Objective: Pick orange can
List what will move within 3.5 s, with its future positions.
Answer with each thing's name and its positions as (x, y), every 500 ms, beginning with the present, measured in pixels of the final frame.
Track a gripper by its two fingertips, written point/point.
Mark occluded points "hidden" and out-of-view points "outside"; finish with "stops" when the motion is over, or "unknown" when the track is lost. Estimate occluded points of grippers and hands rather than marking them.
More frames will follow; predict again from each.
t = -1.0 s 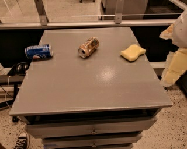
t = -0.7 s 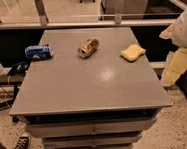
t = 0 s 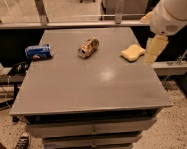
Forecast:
orange can: (89, 47) (89, 47) (89, 47) (89, 47) (89, 47) (88, 47) (86, 46) (89, 36)
robot gripper: (141, 21)/(147, 63) (117, 14)/(129, 53) (101, 15)/(117, 49) (89, 19)/(107, 49) (84, 27)/(102, 53) (83, 34)/(98, 54) (86, 39)/(94, 49) (90, 29)/(98, 41)

